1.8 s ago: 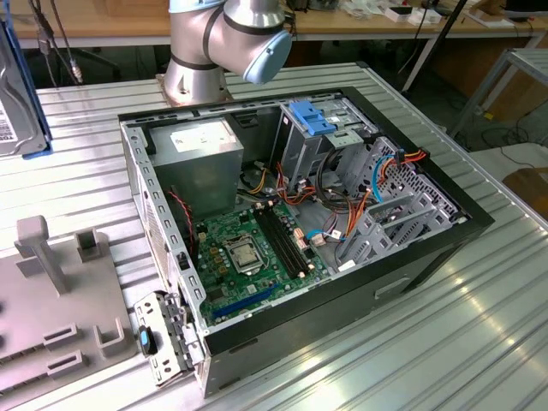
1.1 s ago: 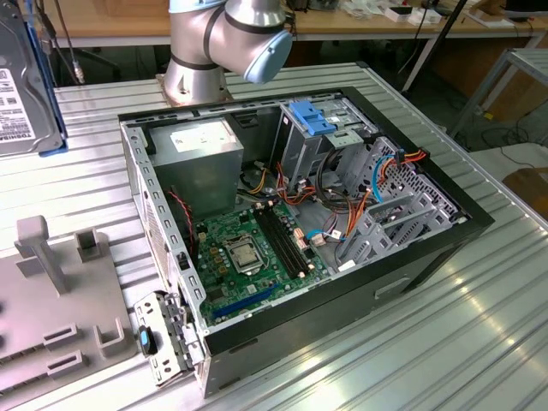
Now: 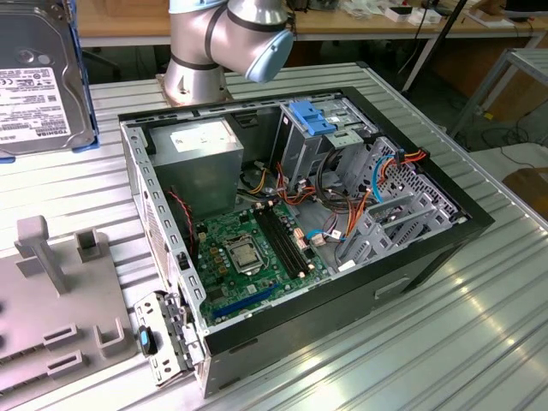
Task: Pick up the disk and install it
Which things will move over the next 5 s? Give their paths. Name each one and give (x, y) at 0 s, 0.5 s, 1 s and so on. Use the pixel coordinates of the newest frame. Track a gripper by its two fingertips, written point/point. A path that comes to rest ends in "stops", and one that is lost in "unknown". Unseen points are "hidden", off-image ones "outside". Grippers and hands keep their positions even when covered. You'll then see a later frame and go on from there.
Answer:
hard disk in blue caddy: (30, 78) (40, 77) (50, 76) (60, 75) (70, 75) (80, 74) (90, 74) (100, 74) (109, 75) (119, 76) (128, 77)
gripper: outside outside outside (5, 23)/(5, 39) (19, 24)/(20, 39) (31, 24)/(33, 39) (45, 24)/(48, 39) (58, 24)/(61, 39) (70, 25)/(74, 39) (87, 26)/(91, 40) (93, 28)/(98, 42)

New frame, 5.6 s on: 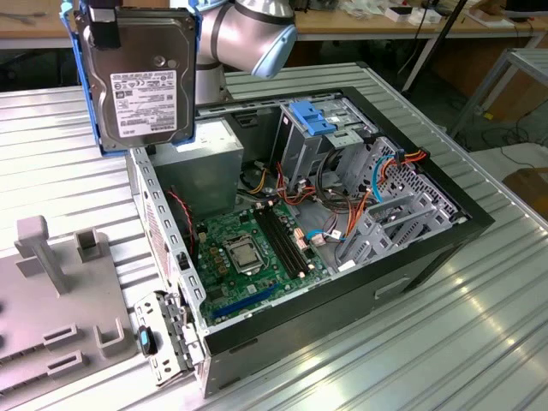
hard disk in blue caddy: (140, 79) (165, 79) (191, 80) (202, 84) (213, 89) (229, 92) (241, 95) (250, 99) (254, 105) (259, 111) (270, 115)
gripper: (104, 33)/(109, 47) (130, 34)/(136, 48) (158, 37)/(166, 50) (175, 42)/(183, 55) (179, 48)/(187, 62) (203, 52)/(211, 65) (221, 56)/(231, 68) (225, 62)/(235, 75) (229, 68)/(239, 82) (233, 74)/(243, 88) (248, 79)/(259, 92)

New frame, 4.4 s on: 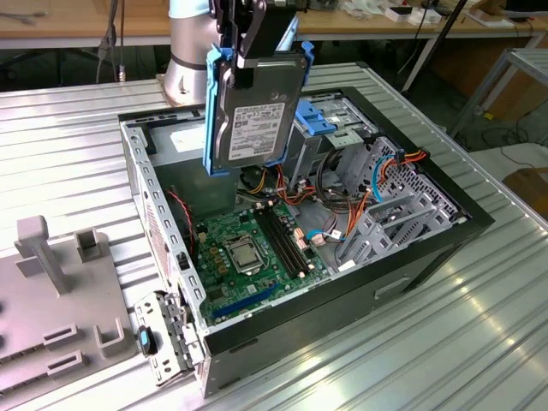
hard disk in blue caddy: (257, 110) (268, 114) (275, 119) (284, 122) (295, 121) (299, 123) (301, 125) (303, 127) (305, 129) (308, 126) (311, 125)
gripper: (232, 73)/(242, 87) (243, 78)/(253, 92) (254, 82)/(264, 96) (261, 87)/(272, 101) (278, 86)/(289, 99) (283, 91)/(294, 105) (286, 95)/(297, 109) (286, 96)/(298, 110) (286, 96)/(298, 110) (287, 97)/(299, 111) (291, 88)/(304, 103)

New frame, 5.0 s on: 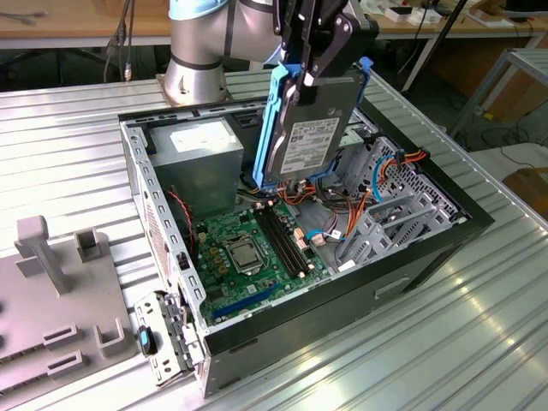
hard disk in blue caddy: (311, 125) (317, 128) (327, 132) (336, 137) (346, 139) (356, 140) (362, 144) (378, 145) (391, 146) (401, 147) (409, 148)
gripper: (291, 88)/(304, 103) (300, 93)/(312, 107) (311, 94)/(324, 109) (321, 103)/(335, 118) (327, 104)/(341, 119) (342, 105)/(357, 120) (347, 110)/(363, 125) (369, 111)/(385, 126) (379, 111)/(396, 126) (394, 116)/(411, 131) (403, 116)/(420, 131)

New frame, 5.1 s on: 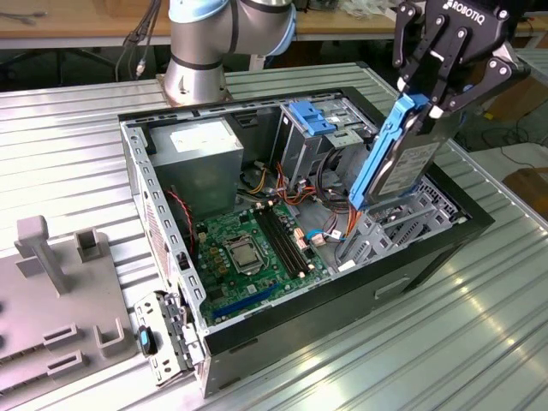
hard disk in blue caddy: (410, 148) (414, 147) (418, 147) (419, 148) (422, 150) (425, 151) (430, 151) (431, 152) (432, 153) stops
gripper: (405, 116)/(422, 131) (412, 115)/(429, 130) (412, 115)/(429, 130) (414, 116)/(431, 131) (416, 119)/(433, 134) (421, 119)/(438, 134) (425, 119)/(442, 134) (425, 121)/(442, 136) stops

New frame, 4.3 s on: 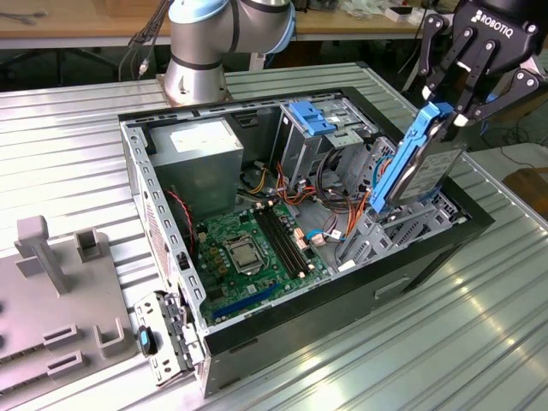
hard disk in blue caddy: (432, 154) (432, 156) (432, 158) (432, 160) (432, 162) (431, 164) (431, 166) (431, 166) stops
gripper: (427, 123)/(444, 138) (428, 123)/(445, 138) (428, 128)/(445, 142) (428, 130)/(444, 145) (427, 132)/(443, 147) (426, 135)/(442, 150) (425, 136)/(441, 151) (424, 137)/(440, 152) stops

